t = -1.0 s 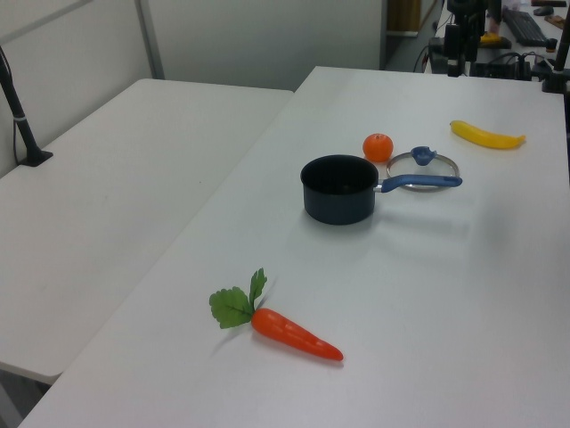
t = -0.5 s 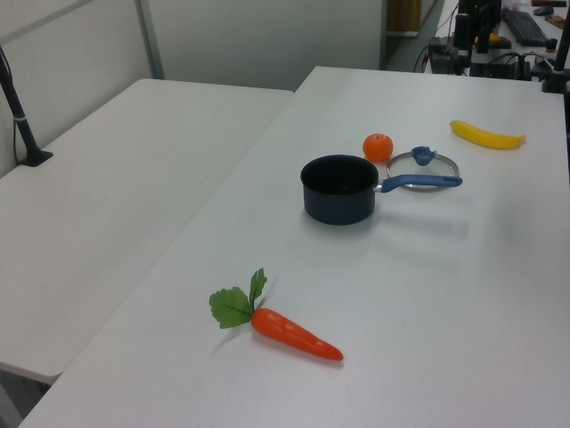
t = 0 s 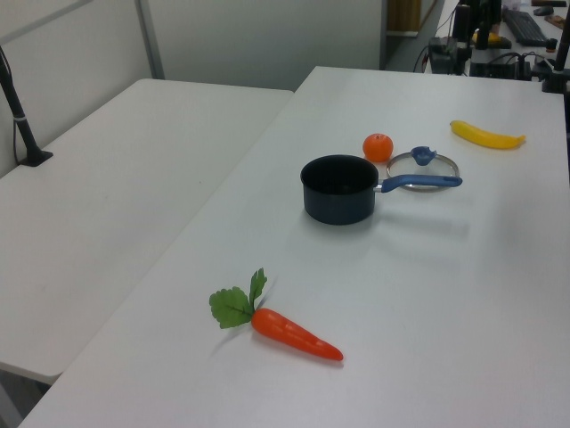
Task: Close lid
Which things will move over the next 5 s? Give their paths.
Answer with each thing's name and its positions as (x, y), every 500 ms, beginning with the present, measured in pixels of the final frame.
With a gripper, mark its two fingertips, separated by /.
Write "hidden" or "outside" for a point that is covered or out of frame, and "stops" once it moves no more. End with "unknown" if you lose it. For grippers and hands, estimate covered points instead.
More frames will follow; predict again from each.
glass lid with blue knob: (423, 169) (423, 169) (423, 169) (423, 169) (423, 169) (424, 169) (427, 168) (428, 145) (418, 126) (392, 139) (363, 157)
gripper: (480, 50)/(461, 61) (462, 50)/(440, 55) (445, 68)/(418, 74) (443, 113)/(418, 122) (439, 140)/(415, 151) (436, 146)/(413, 157) (435, 154)/(418, 162) (436, 138)/(420, 145) (429, 105)/(410, 110) (399, 129)/(377, 133) (373, 147)/(352, 153)

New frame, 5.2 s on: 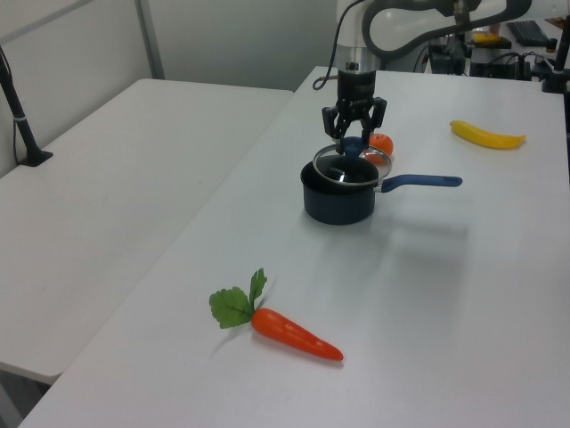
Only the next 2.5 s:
glass lid with blue knob: (352, 162) (342, 167) (339, 172) stops
gripper: (362, 149)/(340, 154) (352, 151)/(330, 155) (349, 159)/(327, 163) (355, 150)/(320, 156) (393, 97)/(366, 108) (437, 67)/(417, 78)

